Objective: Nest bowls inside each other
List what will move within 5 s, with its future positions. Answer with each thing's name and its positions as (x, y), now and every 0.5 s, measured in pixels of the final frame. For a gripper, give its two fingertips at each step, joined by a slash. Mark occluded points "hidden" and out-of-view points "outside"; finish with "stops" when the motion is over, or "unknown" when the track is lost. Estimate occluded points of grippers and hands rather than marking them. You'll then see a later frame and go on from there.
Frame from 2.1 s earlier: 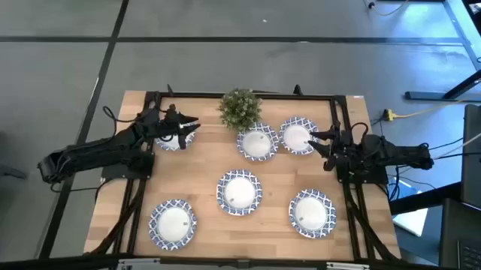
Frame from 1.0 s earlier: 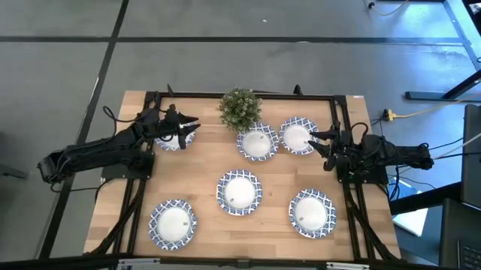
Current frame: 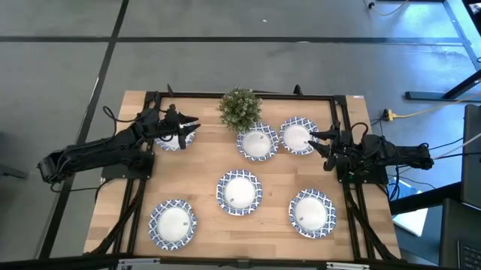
robot's right gripper: (308, 141)/(310, 134) (309, 140)/(311, 132) (308, 128)/(312, 120) (314, 123)/(319, 116) (313, 145)/(316, 137) (301, 150)/(304, 143) (301, 149)/(305, 138) (292, 147)/(298, 135) (289, 155)/(294, 143) stops

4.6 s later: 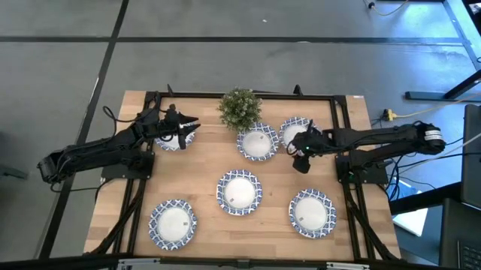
blue patterned paper bowl: (299, 136) (299, 136) (299, 136) (299, 136) (300, 134) (298, 133) (292, 133) (286, 131) (273, 148) (258, 170) (242, 174)
robot's right gripper: (293, 157)/(298, 146) (291, 157)/(296, 145) (294, 158)/(299, 146) (295, 157)/(300, 145) (296, 152)/(300, 146) (296, 150)/(296, 149) (293, 149)/(293, 149) (290, 145)/(290, 144) (280, 163)/(280, 163) (270, 187)/(270, 187) (254, 193)/(254, 193)

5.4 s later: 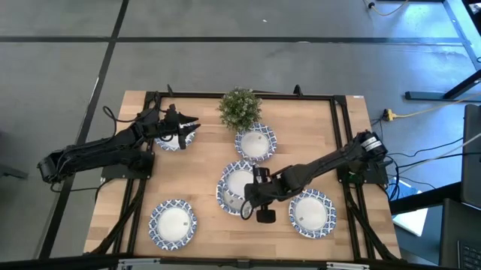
blue patterned paper bowl: (241, 180) (238, 188) (236, 190) (239, 191) stops
robot's right gripper: (253, 199)/(253, 199) (251, 205)/(251, 205) (249, 208)/(248, 206) (251, 208)/(250, 203) (256, 181)/(256, 175) (258, 165)/(258, 160) (275, 162)/(275, 157) (270, 158)/(270, 153) (267, 153)/(268, 148) (267, 156)/(268, 145) (267, 158)/(268, 146)

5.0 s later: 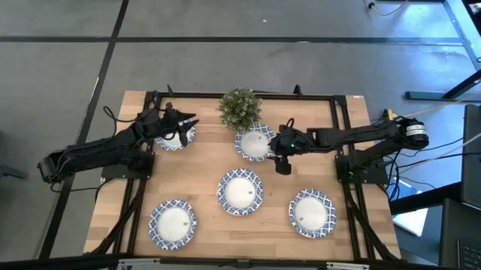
blue patterned paper bowl: (256, 142) (256, 142) (256, 142) (258, 141) (259, 140) (255, 139) (248, 152) (242, 172) (238, 185) stops
robot's right gripper: (267, 158)/(268, 146) (268, 161)/(268, 149) (264, 162)/(264, 154) (264, 163)/(264, 156) (264, 159)/(264, 159) (261, 154)/(261, 154) (255, 165)/(255, 165) (253, 189)/(253, 189) (248, 202)/(248, 202) stops

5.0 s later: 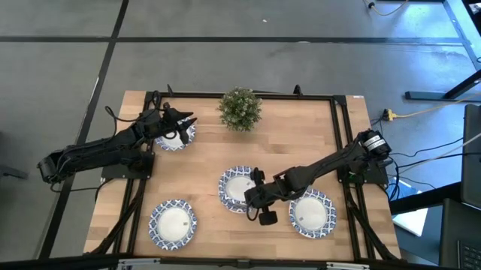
robot's right gripper: (249, 203)/(249, 201) (250, 206)/(248, 196) (258, 199)/(256, 186) (279, 191)/(279, 178) (305, 206)/(305, 193) (306, 200)/(307, 187) (309, 201)/(309, 189) (304, 197)/(305, 185) (303, 201)/(303, 190) (303, 198)/(303, 195) (301, 198)/(301, 198)

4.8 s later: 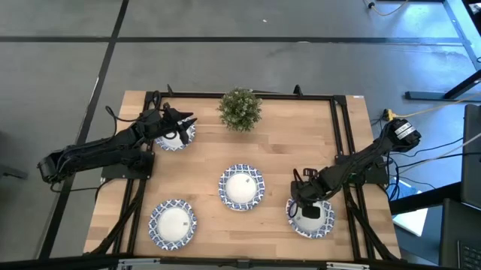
blue patterned paper bowl: (310, 214) (295, 210) (268, 187) (250, 187) (241, 187) stops
robot's right gripper: (303, 197)/(303, 197) (294, 192)/(294, 192) (271, 169)/(271, 169) (251, 165)/(251, 165) (240, 170)/(240, 169) (236, 167)/(236, 161) (221, 166)/(222, 161) (226, 172)/(226, 166) (252, 150)/(253, 144) (279, 145)/(281, 139) (288, 143)/(289, 138)

